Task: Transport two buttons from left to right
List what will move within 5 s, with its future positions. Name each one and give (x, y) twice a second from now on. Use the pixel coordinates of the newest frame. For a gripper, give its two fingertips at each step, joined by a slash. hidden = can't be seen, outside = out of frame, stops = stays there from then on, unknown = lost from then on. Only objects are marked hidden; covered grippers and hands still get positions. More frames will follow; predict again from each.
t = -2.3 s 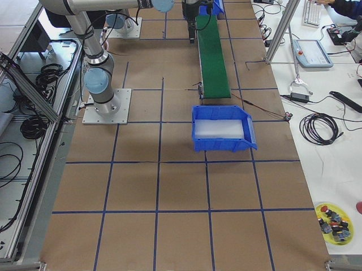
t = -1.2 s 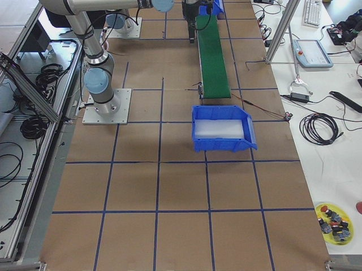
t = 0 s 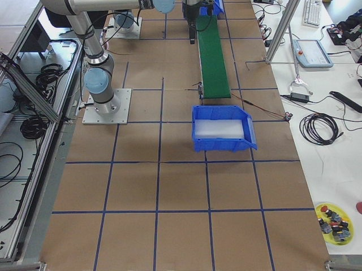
robot's left gripper: outside outside outside outside outside/(189, 4) (189, 2)/(189, 7) (189, 5)/(190, 10) (190, 7)/(190, 9) (191, 2)/(191, 5) outside outside

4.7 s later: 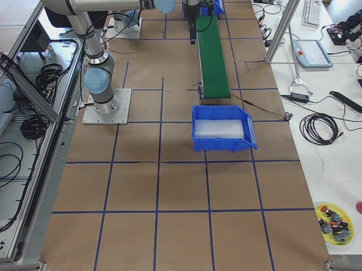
robot's left gripper: outside outside outside/(201, 1) (202, 10)/(202, 13) (204, 16)/(204, 19) (205, 19)/(205, 22) (205, 18)/(206, 22) (206, 8)/(207, 15) outside/(202, 3) outside outside

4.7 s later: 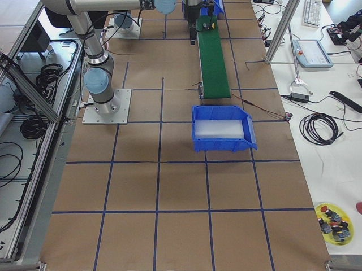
yellow-capped push button: (209, 27) (209, 29) (209, 31) (209, 33) (210, 35) (210, 37) (210, 39) (210, 41) (211, 43) (211, 45) (212, 48)
robot's left gripper: outside outside outside outside/(204, 0) outside/(203, 5) (203, 3)/(203, 8) (204, 5)/(204, 9) (206, 3)/(206, 5) outside outside outside

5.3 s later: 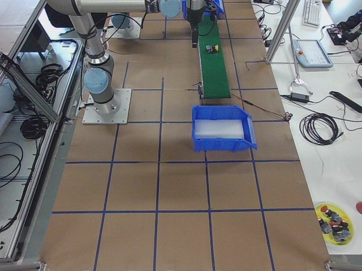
yellow-capped push button: (212, 49) (212, 51) (212, 53) (213, 56) (213, 58) (214, 60) (214, 62) (214, 64) (215, 67) (215, 69) (215, 71)
robot's left gripper: (205, 0)/(205, 3) (205, 13)/(205, 16) (205, 17)/(205, 20) (206, 17)/(206, 20) (209, 9)/(208, 15) outside/(206, 4) outside outside stops
robot's right gripper: (194, 37)/(194, 47) (198, 40)/(198, 51) (203, 40)/(203, 51) (204, 40)/(204, 51) (204, 40)/(204, 51) (204, 41)/(204, 52) (204, 41)/(204, 52) (211, 44)/(211, 55) (214, 51)/(214, 62) (219, 59)/(219, 70) (218, 63)/(218, 74)

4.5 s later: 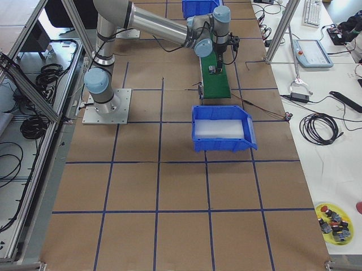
yellow-capped push button: (215, 69) (215, 71) (215, 73) (217, 72) (220, 74) (224, 94) (223, 109) (218, 118) (213, 126) (210, 130) (210, 130)
red-capped push button: hidden hidden hidden hidden hidden hidden (211, 40) (211, 42) (211, 45) (211, 47) (212, 49)
robot's right gripper: (219, 60)/(219, 71) (218, 63)/(218, 74) (215, 68)/(215, 78) (213, 73)/(213, 78) (218, 70)/(219, 75) (223, 89)/(224, 95) (221, 113)/(222, 120) (212, 125)/(213, 132) (208, 128)/(209, 134) (206, 129)/(207, 135) (208, 124)/(210, 137)

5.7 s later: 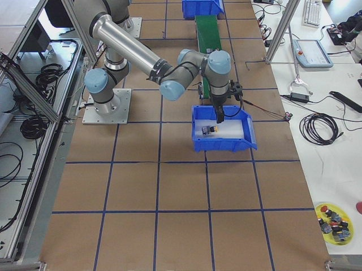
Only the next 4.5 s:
red-capped push button: (212, 52) (213, 54) (213, 57) (213, 59) (214, 62) (214, 64) (214, 67) (215, 69) (215, 72) (215, 74)
robot's right gripper: (216, 107)/(219, 121) (222, 72)/(224, 86) (214, 46)/(215, 58) (208, 40)/(208, 52) (205, 45)/(205, 57) (210, 54)/(210, 65) (212, 60)/(213, 71) (216, 61)/(217, 72) (215, 64)/(215, 75) (213, 69)/(213, 79)

